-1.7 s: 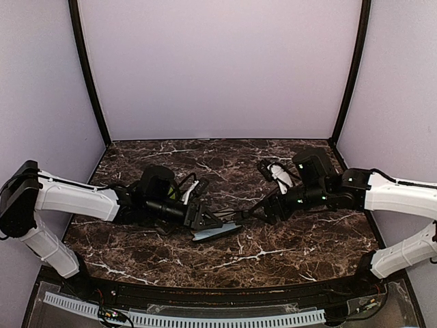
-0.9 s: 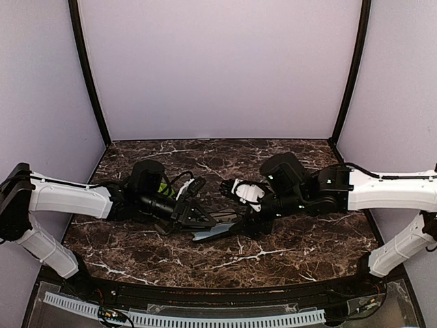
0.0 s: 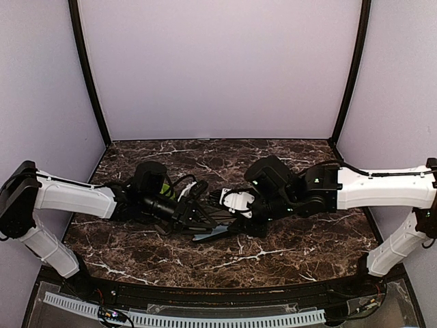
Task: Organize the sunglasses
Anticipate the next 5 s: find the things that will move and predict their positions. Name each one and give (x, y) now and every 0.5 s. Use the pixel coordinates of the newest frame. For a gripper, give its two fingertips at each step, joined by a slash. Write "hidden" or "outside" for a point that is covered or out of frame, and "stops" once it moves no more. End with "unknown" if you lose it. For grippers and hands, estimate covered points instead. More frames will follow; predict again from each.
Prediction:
dark sunglasses: (221, 218) (219, 219) (219, 220) (220, 221) (224, 223) (229, 223) (231, 223) (231, 222) (231, 222) (230, 220) (225, 226)
open glasses case with blue cloth: (214, 227) (214, 227) (214, 227) (214, 227) (214, 227) (214, 227) (214, 227) (214, 226) (215, 223) (219, 231) (221, 233)
robot's left gripper: (211, 232)/(215, 226) (213, 231)/(216, 225) (212, 232)/(217, 223) (211, 232)/(216, 224) (191, 214)/(205, 213) (197, 208)/(211, 213) (196, 214)/(206, 220) (194, 219)/(199, 223) (196, 219)/(197, 220) (205, 221)/(206, 223) (204, 216)/(205, 219)
robot's right gripper: (229, 229)/(232, 215) (231, 229)/(232, 220) (232, 229)/(233, 222) (234, 231)/(235, 226) (242, 228)/(243, 224) (247, 229)/(249, 225) (249, 229)/(250, 225) (249, 228)/(250, 225) (249, 228)/(250, 225) (246, 223)/(247, 220) (242, 229)/(243, 227)

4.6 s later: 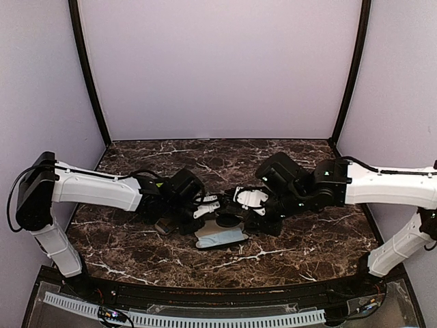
dark sunglasses: (229, 219) (224, 228) (220, 231) (218, 234) (218, 237) (218, 240) (218, 240) (218, 241) stops
robot's right gripper: (246, 224)/(247, 221) (241, 232)/(242, 229) (236, 233)/(237, 230) (234, 237)/(234, 234) (229, 236)/(230, 233) (228, 240)/(228, 237) (228, 242)/(228, 239) (228, 246)/(229, 236) (228, 246)/(230, 234) (229, 243)/(231, 233) (234, 239)/(236, 230)

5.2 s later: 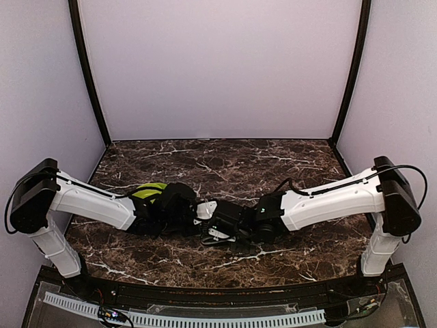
robot's right gripper: (237, 237)/(239, 229) (240, 233)/(242, 225) (245, 232)/(248, 223) (245, 227)/(250, 218) (250, 223)/(257, 212) (246, 242)/(254, 225) (243, 250)/(250, 234) (242, 247)/(247, 236) (242, 244)/(246, 233) (241, 241)/(246, 231) (240, 236)/(245, 227)

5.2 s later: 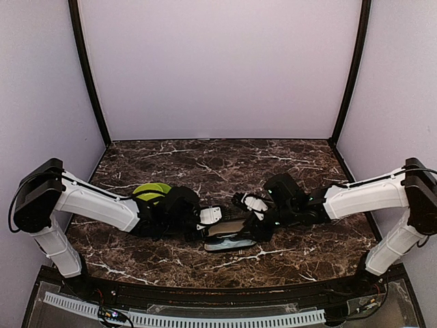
dark sunglasses: (227, 238) (227, 237) (227, 235) (226, 234) (225, 232) (225, 233) (226, 234) (226, 230) (226, 227) (228, 227) (230, 228)
robot's left gripper: (213, 222)/(213, 224) (212, 221)/(213, 224) (212, 220)/(213, 223) (211, 220)/(212, 222) (211, 219)/(212, 222) (211, 219)/(212, 221) (212, 218)/(212, 221) (211, 213)/(212, 215) (212, 211)/(212, 213) (214, 215)/(214, 217) (215, 215)/(216, 218)
robot's right gripper: (240, 235)/(245, 225) (240, 232)/(246, 223) (240, 229)/(248, 220) (239, 227)/(248, 220) (240, 225)/(248, 220) (240, 225)/(248, 220) (248, 220)/(257, 216) (251, 223)/(262, 219) (250, 226)/(259, 223) (245, 225)/(253, 223) (244, 228)/(252, 226)

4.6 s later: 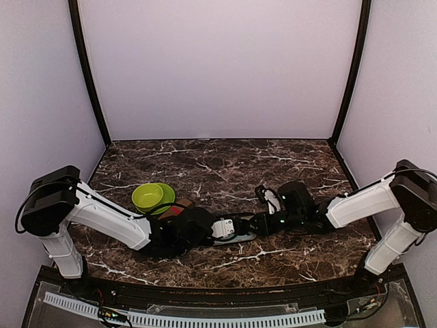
robot's left gripper: (214, 215)/(215, 217) (215, 215)/(216, 218) (215, 215)/(215, 218) (214, 215)/(215, 217) (214, 215)/(215, 217) (214, 215)/(215, 217) (215, 213)/(216, 215) (214, 213)/(216, 217) (214, 209)/(217, 219) (210, 206)/(216, 221) (207, 213)/(214, 229)
robot's right gripper: (245, 226)/(253, 224) (243, 228)/(251, 226) (240, 229)/(248, 227) (243, 231)/(249, 230) (245, 228)/(250, 227) (249, 228)/(256, 227) (255, 228)/(261, 227) (255, 231)/(258, 231) (255, 230)/(257, 230) stops

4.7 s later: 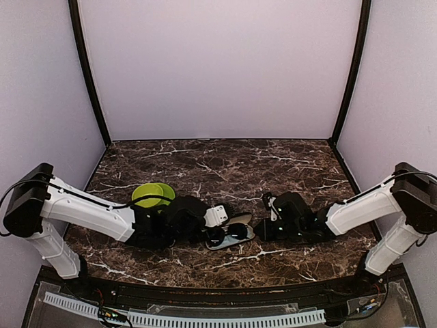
robot's left gripper: (208, 207)/(215, 223) (206, 216)/(214, 231) (202, 228)/(213, 241) (191, 228)/(204, 235) (198, 236)/(210, 242) (202, 237)/(214, 243) (200, 238)/(214, 244) (201, 240)/(215, 246) (203, 238)/(218, 244) (198, 239)/(214, 245) (195, 234)/(212, 241)

